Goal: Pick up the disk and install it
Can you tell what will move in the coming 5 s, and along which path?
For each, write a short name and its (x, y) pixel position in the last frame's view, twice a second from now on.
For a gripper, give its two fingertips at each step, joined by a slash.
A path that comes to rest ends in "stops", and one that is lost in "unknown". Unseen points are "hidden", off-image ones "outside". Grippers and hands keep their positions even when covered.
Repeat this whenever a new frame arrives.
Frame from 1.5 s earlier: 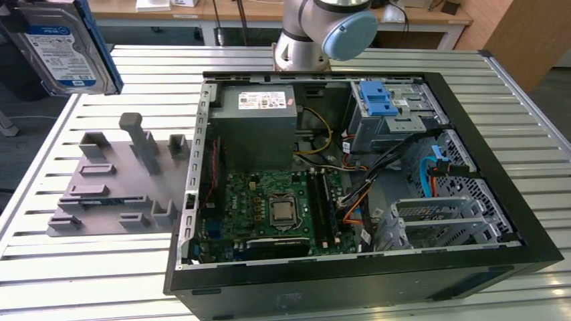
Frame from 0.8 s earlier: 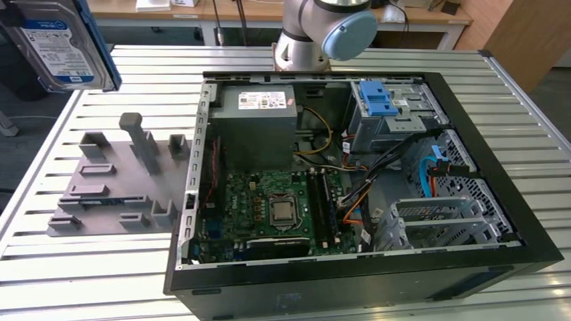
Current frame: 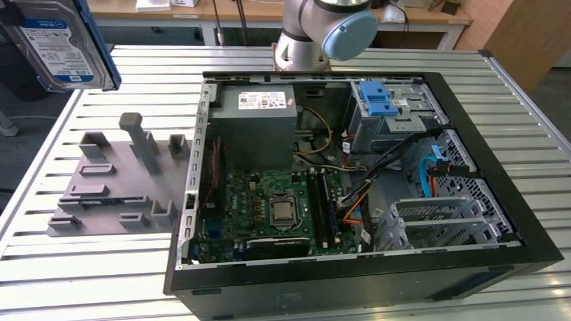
hard disk in blue caddy: (62, 45) (60, 42) (58, 39) (55, 35) (54, 33) (53, 31) (53, 31) (51, 32) (49, 32) (48, 29) (47, 28)
gripper: (29, 16)/(20, 27) (28, 15)/(19, 25) (25, 10)/(15, 20) (22, 5)/(12, 15) outside/(8, 9) outside/(8, 9) outside/(8, 9) (16, 1)/(5, 11) outside/(3, 9) outside outside

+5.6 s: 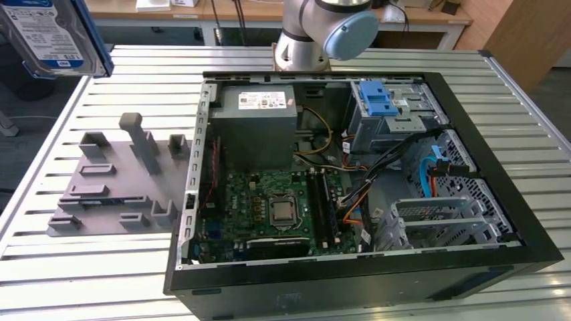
hard disk in blue caddy: (48, 28) (52, 28) (55, 28) (59, 28) (62, 28) (64, 28) (66, 28) (67, 28) (69, 28) stops
gripper: outside/(1, 4) outside/(5, 4) outside/(9, 4) outside/(13, 4) outside/(17, 5) outside/(20, 5) outside/(21, 5) outside/(22, 5) outside/(23, 5) outside/(26, 5) outside/(28, 5)

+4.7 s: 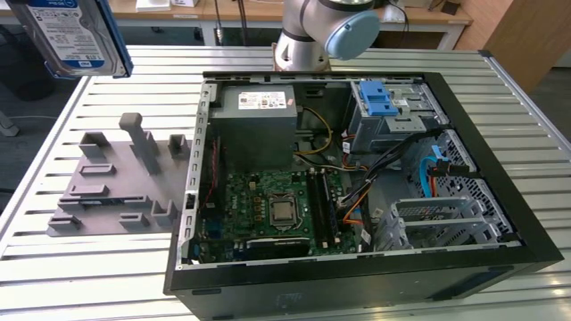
hard disk in blue caddy: (71, 29) (73, 29) (74, 29) (76, 29) (78, 29) (79, 29) (80, 29) (81, 29) (83, 29) stops
gripper: outside/(27, 5) outside/(29, 6) outside/(30, 6) outside/(32, 6) outside/(34, 6) outside/(36, 6) outside/(37, 7) stops

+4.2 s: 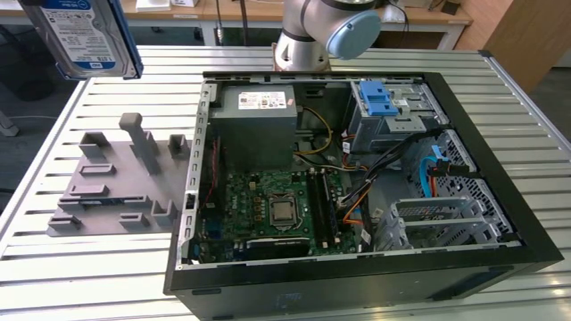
hard disk in blue caddy: (83, 29) (86, 29) (88, 29) (91, 29) (93, 29) (95, 30) (95, 32) (93, 37) (95, 39) (101, 39) (107, 39)
gripper: outside/(40, 7) outside/(41, 7) outside/(41, 7) outside/(43, 7) outside/(50, 7) outside/(55, 7) outside/(53, 10) (58, 4)/(49, 14) (63, 5)/(54, 16) (79, 5)/(71, 16) (85, 5)/(77, 16)

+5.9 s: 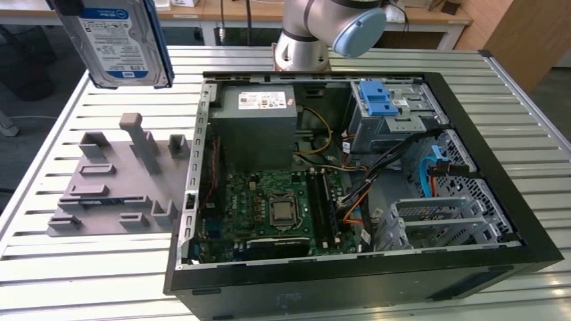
hard disk in blue caddy: (118, 39) (122, 39) (129, 39) (135, 39) (141, 39) (146, 39) (151, 39) (155, 39) (158, 39) (162, 39) (165, 39)
gripper: (86, 5)/(78, 16) (90, 6)/(83, 16) (98, 6)/(91, 16) (105, 6)/(98, 17) (111, 6)/(105, 17) (116, 6)/(110, 17) (121, 6)/(115, 17) (125, 6)/(120, 17) (129, 6)/(124, 17) (132, 6)/(127, 17) (137, 6)/(131, 17)

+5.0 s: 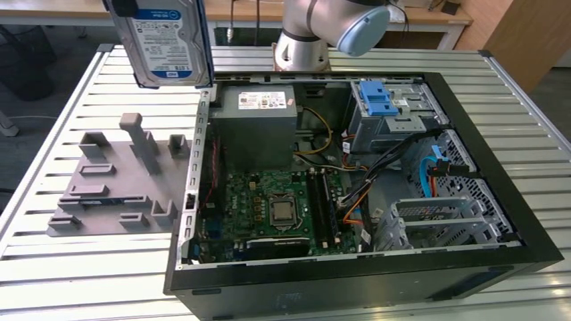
hard disk in blue caddy: (165, 39) (168, 39) (172, 39) (173, 39) (174, 39) (176, 39) (176, 39) (177, 39) (178, 40) stops
gripper: (137, 6)/(131, 17) (143, 7)/(138, 17) (145, 7)/(140, 17) (146, 7)/(141, 17) (147, 7)/(142, 17) (147, 7)/(143, 17) (148, 7)/(143, 17) (149, 7)/(144, 17) stops

